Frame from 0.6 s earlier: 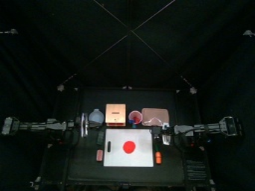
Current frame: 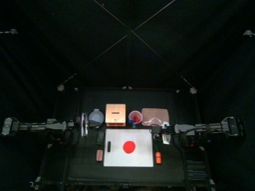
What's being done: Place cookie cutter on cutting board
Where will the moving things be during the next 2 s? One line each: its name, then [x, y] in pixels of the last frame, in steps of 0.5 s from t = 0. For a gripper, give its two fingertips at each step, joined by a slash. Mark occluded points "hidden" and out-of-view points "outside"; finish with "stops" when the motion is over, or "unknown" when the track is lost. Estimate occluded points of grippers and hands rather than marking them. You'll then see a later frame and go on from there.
round metal cookie cutter: [157, 136] [148, 135] [139, 134] stops
right gripper: [158, 133]/[158, 135] [149, 134]/[149, 136] [140, 134]/[140, 136] stops

